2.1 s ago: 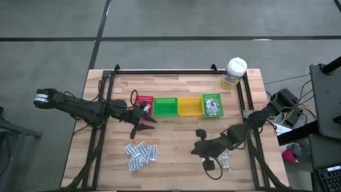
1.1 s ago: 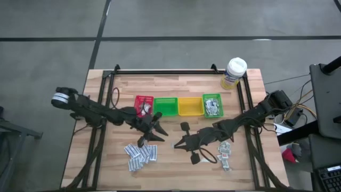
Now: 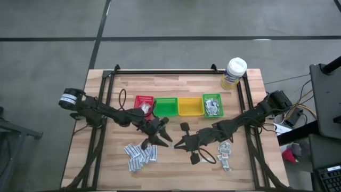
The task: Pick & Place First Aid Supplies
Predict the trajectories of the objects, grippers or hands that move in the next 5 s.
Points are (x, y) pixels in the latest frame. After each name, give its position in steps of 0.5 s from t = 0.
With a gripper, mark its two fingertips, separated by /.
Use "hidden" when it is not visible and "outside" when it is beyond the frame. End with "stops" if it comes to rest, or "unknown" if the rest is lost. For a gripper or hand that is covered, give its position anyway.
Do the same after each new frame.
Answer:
small wipe packet: (173, 146) (172, 141) (171, 141) (171, 142) (177, 132) hidden hidden hidden hidden hidden hidden
robot's left gripper: (171, 141)/(168, 145) (172, 141)/(168, 146) (173, 142)/(169, 146) (171, 143)/(171, 143) (176, 132)/(176, 132) (157, 106)/(157, 106) (145, 100)/(145, 100) (148, 104)/(148, 104) (147, 104)/(149, 105) (145, 99)/(148, 101) (145, 100)/(148, 103)
robot's right gripper: (173, 148)/(172, 148) (171, 144)/(171, 144) (171, 143)/(171, 143) (171, 143)/(171, 143) (179, 146)/(178, 143) (185, 154)/(184, 151) (185, 155)/(185, 153) (186, 156)/(185, 152) (186, 155)/(185, 153) (188, 158)/(188, 154) (200, 160)/(200, 157)

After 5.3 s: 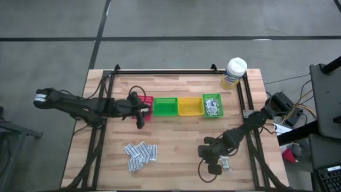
robot's left gripper: (150, 105)/(152, 110) (151, 112)/(152, 117) (151, 113)/(152, 118) (152, 113)/(152, 118) (152, 113)/(152, 118) (152, 113)/(152, 118) (152, 113)/(152, 118) (152, 113)/(152, 118) (152, 118)/(152, 123) (153, 122)/(153, 127) (162, 130)/(161, 135)
robot's right gripper: (205, 163)/(204, 161) (210, 162)/(211, 161) (210, 164)/(211, 163) (210, 165)/(212, 164) (210, 163)/(211, 162) (211, 162)/(212, 161) (211, 162)/(213, 161) (212, 159)/(212, 159) (205, 154)/(205, 154) (191, 143)/(191, 143) (182, 135)/(182, 135)

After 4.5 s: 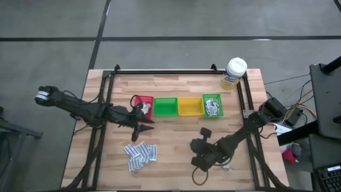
small wipe packet: hidden (181, 136) (180, 133) (179, 131) (177, 131) (177, 131) (177, 133) (175, 134) (172, 134) (172, 134) (169, 133)
robot's left gripper: (153, 122)/(153, 127) (162, 130)/(161, 135) (171, 134)/(170, 139) (173, 133)/(173, 138) (173, 132)/(173, 137) (173, 128)/(173, 133) (173, 127)/(174, 132) (173, 128)/(173, 133) (172, 128)/(172, 133) (171, 132)/(171, 132) (169, 132)/(169, 132)
robot's right gripper: (191, 143)/(191, 143) (182, 135)/(182, 135) (181, 131)/(181, 131) (180, 130)/(180, 130) (179, 129)/(179, 129) (179, 132)/(179, 132) (179, 133)/(179, 133) (177, 134)/(177, 134) (174, 134)/(174, 133) (174, 134)/(174, 134) (174, 137)/(174, 137)

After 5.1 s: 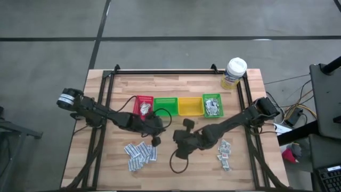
small wipe packet: (167, 132) hidden hidden hidden hidden hidden hidden (144, 108) stops
robot's left gripper: (167, 130)/(167, 130) (150, 110)/(150, 110) (145, 106)/(145, 106) (145, 107)/(145, 107) (146, 108)/(146, 108) (144, 107)/(147, 109) (142, 104)/(145, 107) (141, 103)/(144, 107) (139, 107)/(142, 111) (141, 127)/(141, 132) (142, 135)/(143, 138)
robot's right gripper: (175, 137)/(175, 137) (187, 137)/(187, 137) (192, 138)/(192, 138) (192, 138)/(192, 138) (191, 139)/(191, 139) (191, 139)/(191, 139) (192, 139)/(192, 139) (206, 140)/(206, 140) (210, 141)/(210, 141) stops

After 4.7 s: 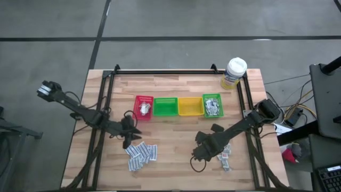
robot's right gripper: (209, 141)/(209, 141) (208, 140)/(208, 140) (202, 140)/(202, 140) (199, 143)/(199, 143) (205, 142)/(205, 142) (211, 137)/(211, 137) (211, 130)/(211, 130) (218, 125)/(218, 125) (218, 124)/(218, 124) (226, 121)/(226, 121) (225, 122)/(225, 122)

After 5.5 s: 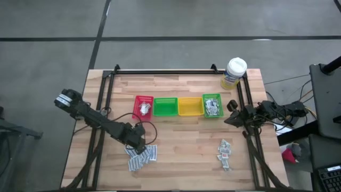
robot's left gripper: (140, 140)/(142, 144) (140, 140)/(142, 144) (142, 140)/(144, 144) (142, 141)/(144, 145) (141, 140)/(144, 144) (140, 139)/(143, 142) (139, 135)/(142, 139) (139, 134)/(142, 137) stops

